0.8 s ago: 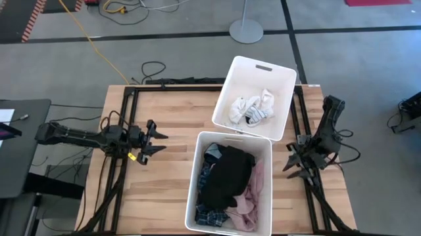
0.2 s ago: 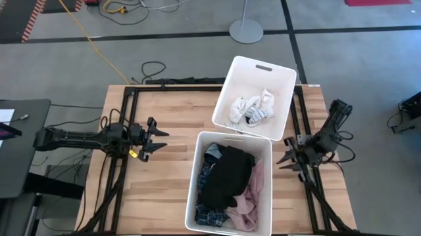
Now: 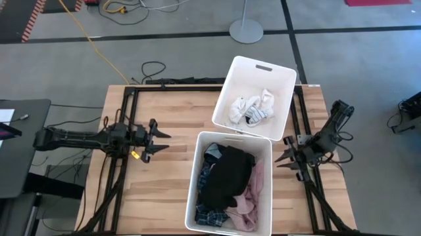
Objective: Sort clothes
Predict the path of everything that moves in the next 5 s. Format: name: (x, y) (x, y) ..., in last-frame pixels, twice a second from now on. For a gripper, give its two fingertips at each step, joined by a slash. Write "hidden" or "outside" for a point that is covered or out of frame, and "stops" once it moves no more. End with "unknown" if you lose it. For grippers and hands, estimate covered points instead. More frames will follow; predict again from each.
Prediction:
robot's left gripper: (171, 138)/(169, 146) (171, 145)/(170, 153) (169, 146)/(168, 154) (169, 146)/(168, 153) (169, 146)/(168, 153) (169, 146)/(168, 153) (167, 141)/(166, 149) stops

